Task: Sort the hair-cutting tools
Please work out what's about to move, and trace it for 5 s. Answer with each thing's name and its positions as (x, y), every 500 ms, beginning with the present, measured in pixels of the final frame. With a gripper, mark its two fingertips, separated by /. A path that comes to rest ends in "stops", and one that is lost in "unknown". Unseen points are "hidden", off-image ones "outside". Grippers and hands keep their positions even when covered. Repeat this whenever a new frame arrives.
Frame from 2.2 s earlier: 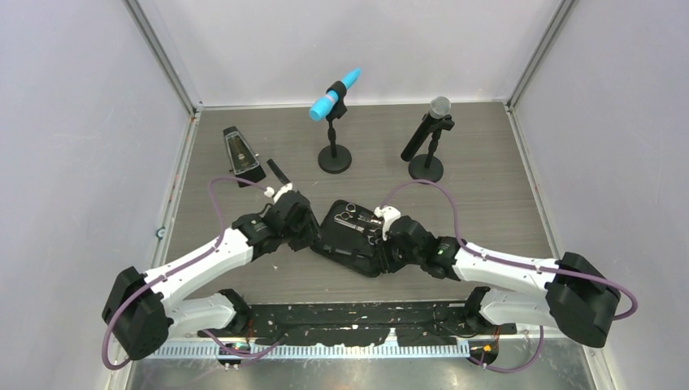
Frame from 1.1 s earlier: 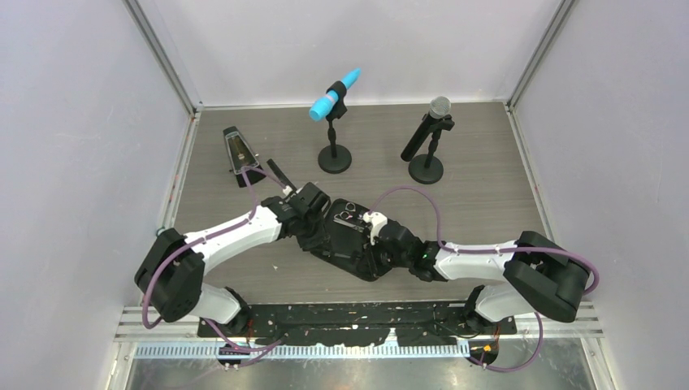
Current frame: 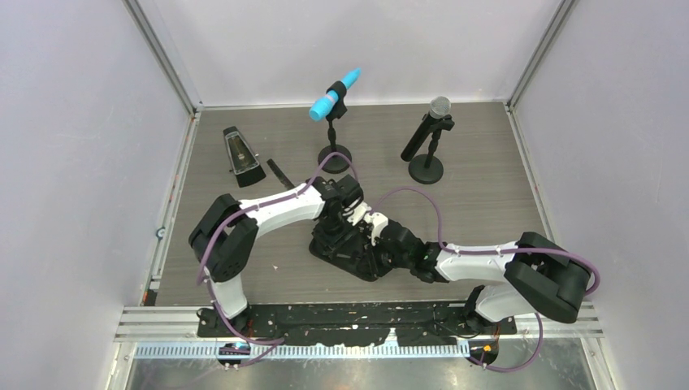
robot's left gripper: (326, 249)/(334, 257) (327, 256)/(329, 258) (325, 255)/(326, 257) (328, 253)/(329, 255) (339, 255)/(340, 257) (339, 256)/(340, 257) (339, 256)/(340, 258) (347, 260)/(347, 261) (343, 247)/(353, 270) (318, 223)/(342, 239) (306, 240)/(326, 242)
robot's right gripper: (358, 269)/(361, 267) (359, 269)/(362, 268) (360, 271)/(363, 269) (364, 273)/(367, 271) (381, 257)/(391, 254) (395, 251)/(406, 252) (390, 249)/(395, 249) (388, 247)/(392, 247) (388, 248)/(391, 247) (391, 248)/(399, 247) (393, 244)/(408, 240)

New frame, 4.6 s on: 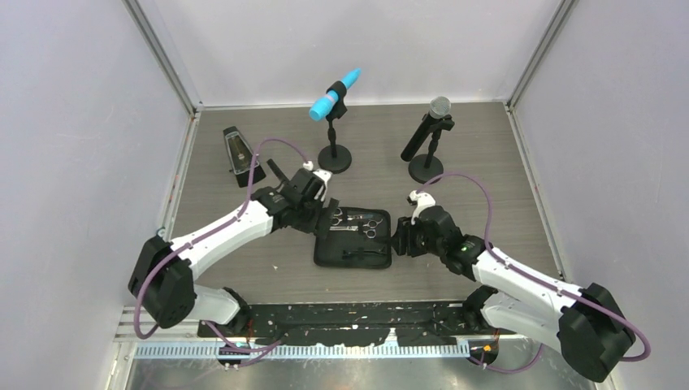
black tool case with scissors: (353, 238) (353, 238) (367, 237) (372, 236) stops
robot's left gripper: (303, 223)/(329, 232) (311, 246)/(325, 246) (347, 257)/(366, 256) (296, 194)/(318, 193) (295, 188)/(315, 186) (300, 190)/(318, 186) (295, 189)/(313, 184) (298, 190)/(314, 185) (300, 198)/(315, 193) (290, 183)/(306, 176) (296, 191)/(311, 183)
robot's right gripper: (390, 245)/(402, 242) (395, 242)/(410, 238) (400, 239)/(416, 235) stops

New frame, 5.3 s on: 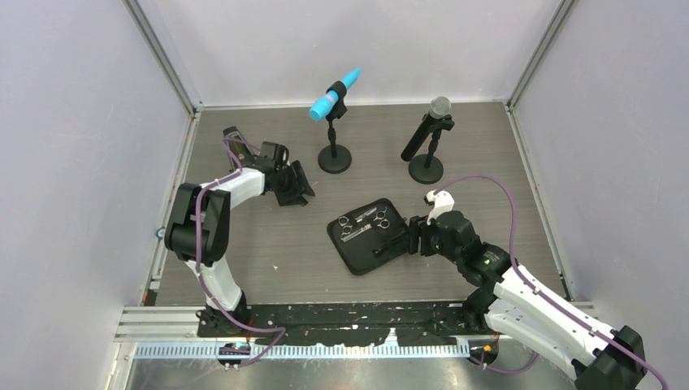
black tool case with scissors: (372, 236) (372, 236) (372, 236) (372, 236) (371, 236) (351, 243) (344, 263) (353, 261) stops
black comb: (291, 186) (293, 230) (291, 235) (291, 235) (293, 238) (289, 252) stops
robot's left gripper: (299, 202)/(314, 195) (291, 246)/(307, 239) (277, 224)/(295, 219) (284, 232)/(298, 231) (294, 237)/(301, 238) (288, 252)/(294, 252) (286, 255)/(292, 256) (280, 251)/(298, 252) (279, 253)/(292, 251) (284, 252)/(292, 251) (290, 249)/(294, 248)
robot's right gripper: (402, 239)/(420, 234) (399, 237)/(427, 234) (404, 226)/(434, 228) (401, 229)/(431, 232) (388, 235)/(415, 238) (373, 232)/(388, 227) (365, 240)/(377, 230) (367, 217)/(383, 203) (373, 229)/(391, 217) stops

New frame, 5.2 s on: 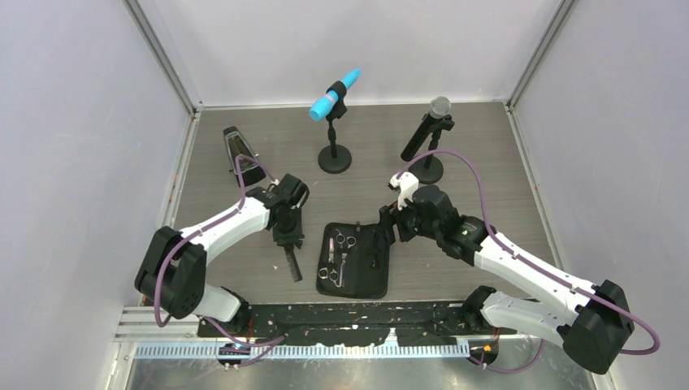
robot's left gripper: (293, 246)/(299, 246) (281, 248)/(297, 244) (286, 247)/(296, 244) (289, 247)/(294, 245) (286, 244)/(296, 242) (281, 269)/(298, 265) (288, 271)/(301, 268) (298, 271)/(301, 270) (295, 263)/(300, 262) (285, 248)/(303, 244) (294, 245)/(301, 244)
robot's right gripper: (376, 232)/(394, 220) (377, 234)/(395, 222) (377, 234)/(395, 222) (378, 234)/(396, 222) (378, 233)/(396, 222) (378, 235)/(396, 224) (379, 238)/(397, 226) (381, 235)/(399, 221) (384, 239)/(402, 227) (384, 255)/(403, 247) (383, 255)/(401, 246)

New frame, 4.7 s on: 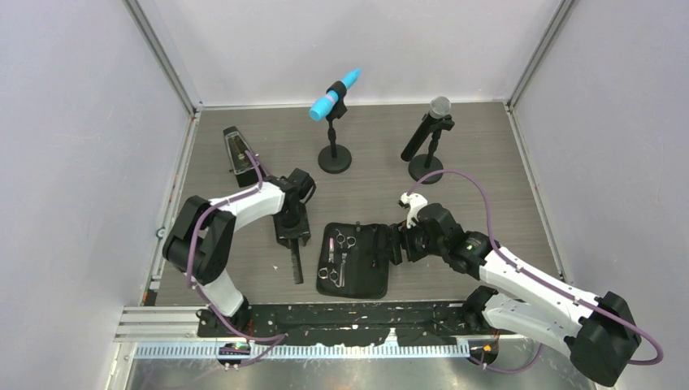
black tool case with scissors: (353, 261) (353, 261) (353, 261) (353, 261) (353, 261) (357, 258) (363, 254) (367, 249) stops
black comb: (296, 257) (298, 257) (299, 257) (297, 257) (296, 256) (296, 256) (302, 256) (313, 256) stops
robot's left gripper: (290, 246)/(303, 243) (294, 245)/(301, 244) (294, 245)/(300, 243) (296, 237)/(302, 235) (279, 246)/(303, 240) (286, 251)/(304, 247) (298, 251)/(306, 249) (313, 252)/(317, 251) (291, 252)/(314, 244) (224, 238)/(257, 224) (232, 249)/(265, 238)
robot's right gripper: (383, 255)/(401, 246) (383, 254)/(401, 246) (382, 254)/(400, 246) (375, 253)/(392, 245) (350, 271)/(366, 261) (347, 254)/(364, 245) (367, 226)/(385, 216) (337, 221)/(353, 213) (324, 234)/(341, 231) (308, 245)/(327, 238) (310, 256)/(327, 247)

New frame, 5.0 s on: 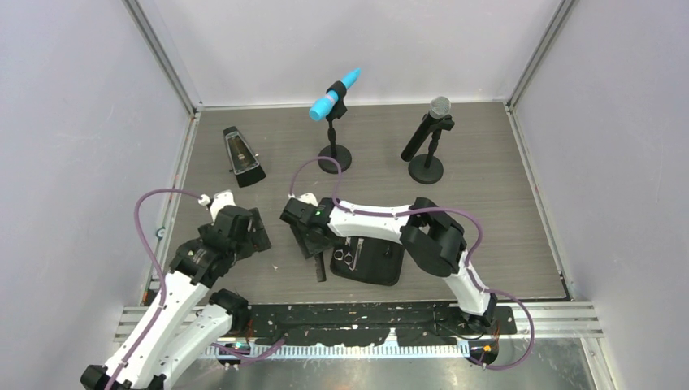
black tool case with scissors: (369, 247) (371, 246) (378, 243) (379, 242) (379, 242) (384, 240) stops
black comb: (318, 255) (323, 258) (342, 266) stops
robot's left gripper: (231, 249)/(264, 237) (245, 254)/(276, 243) (260, 259)/(288, 245) (262, 257)/(290, 243) (261, 257)/(289, 243) (261, 257)/(288, 243) (260, 258)/(288, 244) (258, 258)/(287, 244) (261, 258)/(289, 245) stops
robot's right gripper: (310, 256)/(327, 247) (318, 256)/(325, 252) (338, 264)/(344, 259) (334, 262)/(341, 256) (330, 265)/(343, 255) (332, 267)/(351, 253) (333, 269)/(350, 257) (336, 266)/(344, 260) (338, 264)/(343, 260) (338, 262)/(345, 257) (348, 285)/(361, 274)

